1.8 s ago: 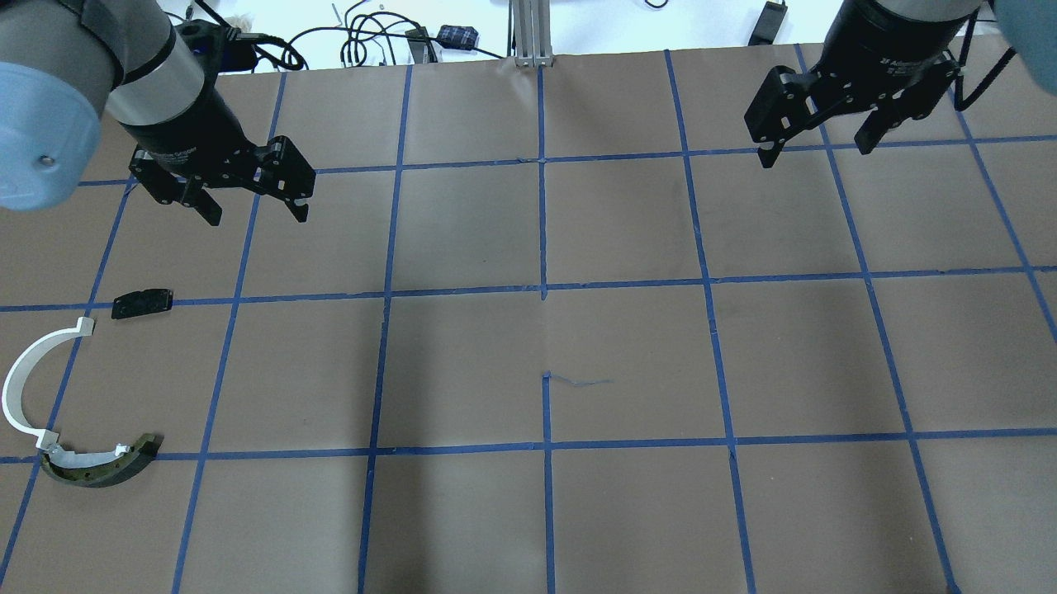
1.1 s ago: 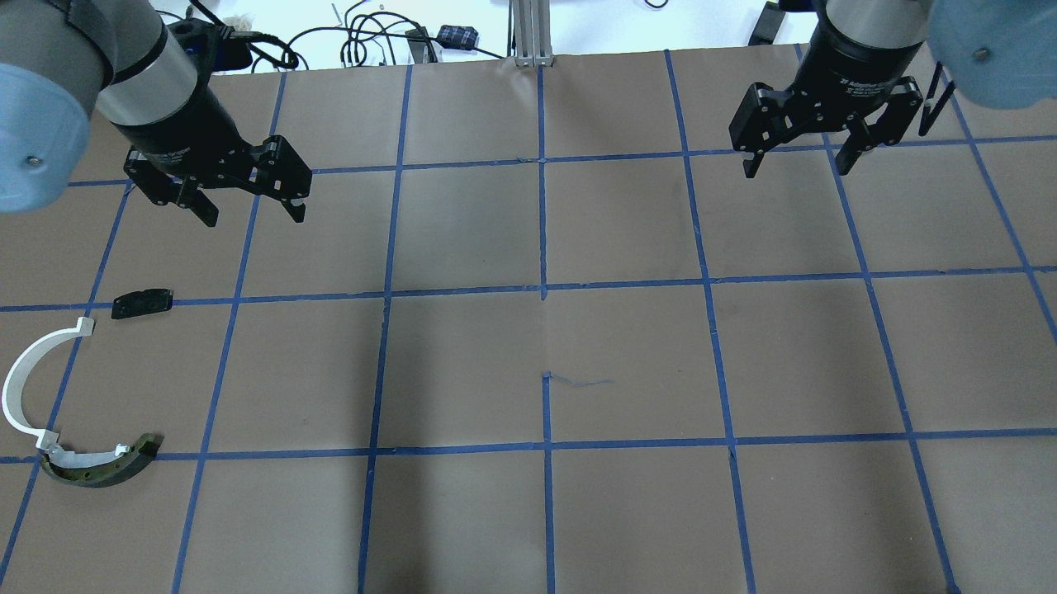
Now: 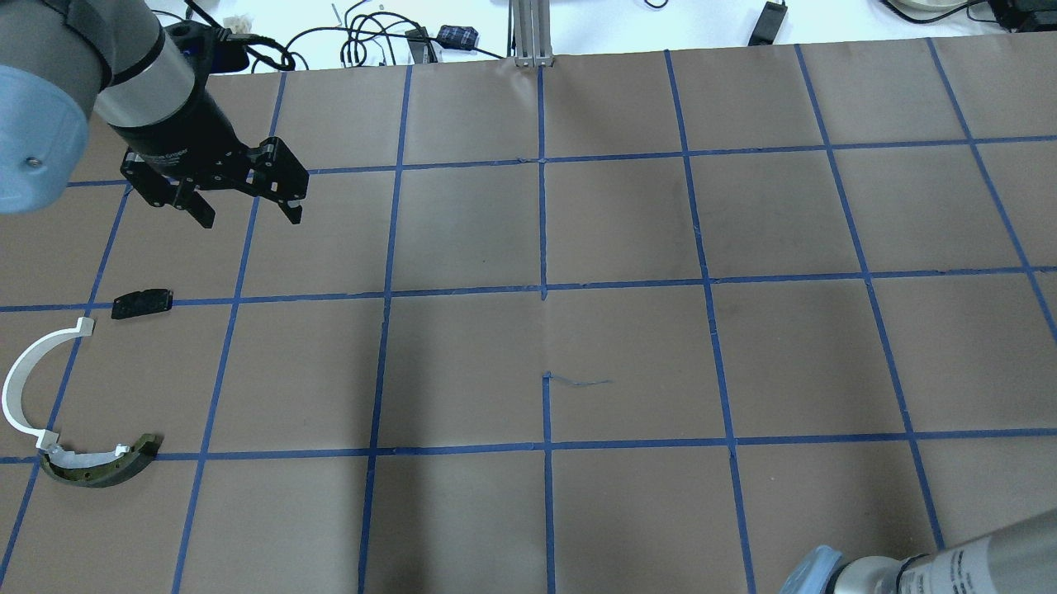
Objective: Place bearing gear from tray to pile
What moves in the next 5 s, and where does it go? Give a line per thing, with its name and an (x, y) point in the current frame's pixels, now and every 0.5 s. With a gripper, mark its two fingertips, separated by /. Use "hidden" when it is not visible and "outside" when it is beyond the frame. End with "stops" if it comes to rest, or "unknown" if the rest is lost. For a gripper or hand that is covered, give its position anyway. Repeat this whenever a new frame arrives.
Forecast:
robot's right gripper: outside outside outside outside outside outside outside outside outside (1027, 230)/(1044, 223) (755, 242)/(771, 240)

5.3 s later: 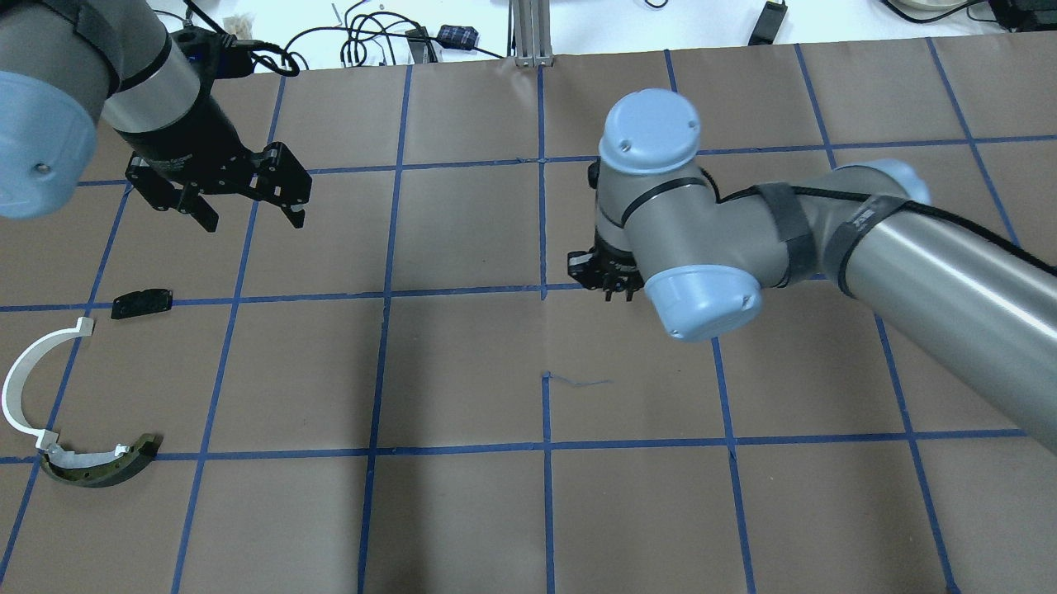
small black bearing gear: (618, 295) (581, 307) (545, 318) (519, 327) stops
robot's left gripper: (220, 226)/(299, 221) (222, 226)/(301, 222) (230, 222)/(307, 218) (254, 224)/(329, 220) (374, 250)/(441, 251) (448, 284)/(510, 289) (472, 303)/(530, 307) (483, 314)/(539, 319) (492, 323)/(539, 328) (497, 327)/(532, 332) (500, 329)/(531, 333)
robot's right gripper: (624, 291)/(640, 291) (533, 333)/(548, 335) (523, 309)/(552, 314) (665, 227)/(726, 224) (995, 256)/(1054, 231) outside outside outside outside outside outside

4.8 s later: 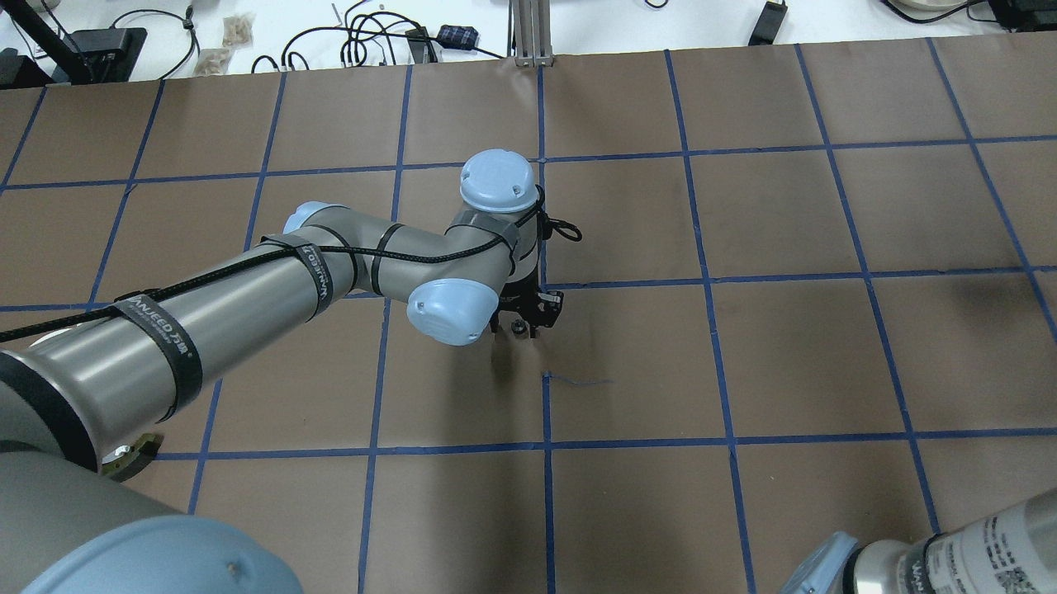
small black bearing gear: (519, 327) (508, 320) (499, 314) hidden hidden hidden hidden (113, 352) stops
small black bearing gear: hidden hidden (794, 291) (692, 302) (591, 313) (525, 320) stops
robot's left gripper: (497, 328)/(532, 333) (508, 331)/(523, 333) (484, 310)/(499, 311) (329, 252)/(345, 251) (158, 286)/(173, 285) (86, 334)/(101, 331) (96, 351)/(109, 348) (80, 360)/(118, 352) (103, 294)/(161, 291) (259, 232)/(317, 232) (410, 249)/(468, 250)
robot's right gripper: outside (942, 269)/(954, 261) (790, 292)/(805, 287) (641, 304)/(656, 302) (538, 319)/(553, 320) (544, 277)/(600, 280) (703, 185)/(781, 182) (759, 165)/(848, 157) (755, 160)/(845, 148) (741, 158)/(831, 152) (750, 177)/(843, 177)

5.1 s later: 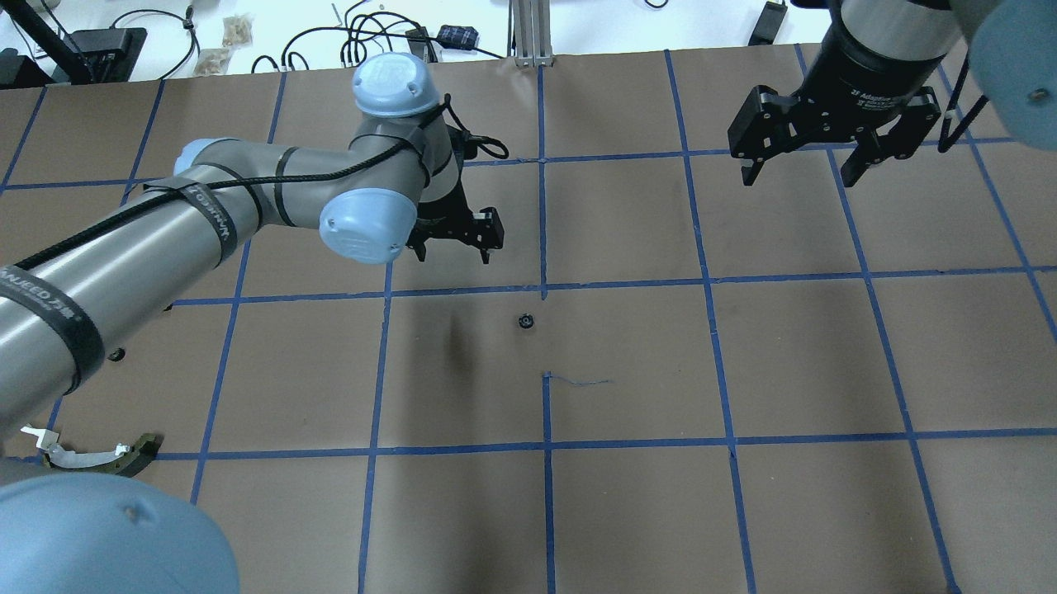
small black bearing gear: (525, 320) (525, 320) (525, 320) (525, 320) (525, 320) (491, 301) (382, 267) (214, 272) (158, 308) (115, 348) (119, 352)
robot's left gripper: (421, 254)/(479, 256) (476, 289)/(534, 293) (494, 311)/(550, 316) (498, 317)/(547, 321) (511, 320)/(535, 322) (499, 306)/(515, 306) (380, 254)/(395, 254) (207, 267)/(222, 267) (122, 328)/(136, 328) (112, 351)/(125, 350) (116, 354)/(129, 354)
robot's right gripper: (751, 178)/(844, 178) (750, 187)/(843, 187) (750, 191)/(842, 190) (744, 203)/(834, 203) stops

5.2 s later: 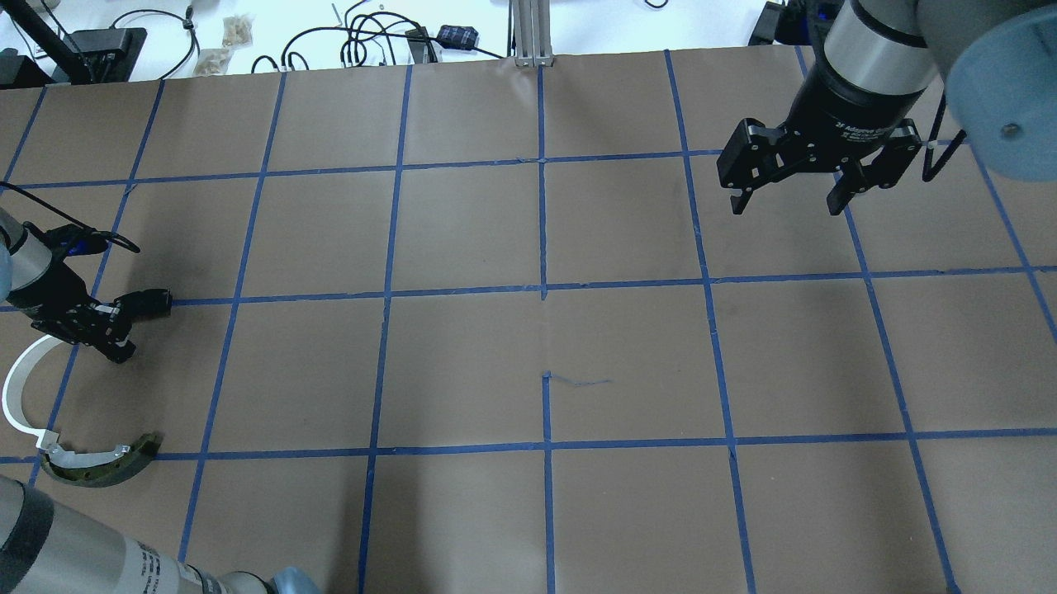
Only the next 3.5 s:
small black bearing gear: (121, 353) (124, 352) (125, 358) (127, 365) stops
robot's left gripper: (118, 355)/(131, 354) (111, 354)/(138, 352) (110, 352)/(142, 350) (100, 321)/(147, 320) (136, 229)/(201, 229) (195, 190)/(270, 189) (209, 219)/(288, 219) (220, 237)/(298, 237)
robot's right gripper: (741, 207)/(831, 207) (740, 210)/(831, 210) (740, 210)/(830, 210) (740, 210)/(830, 210) (740, 210)/(830, 210) (740, 210)/(830, 210) (741, 209)/(831, 208) (742, 181)/(833, 179)

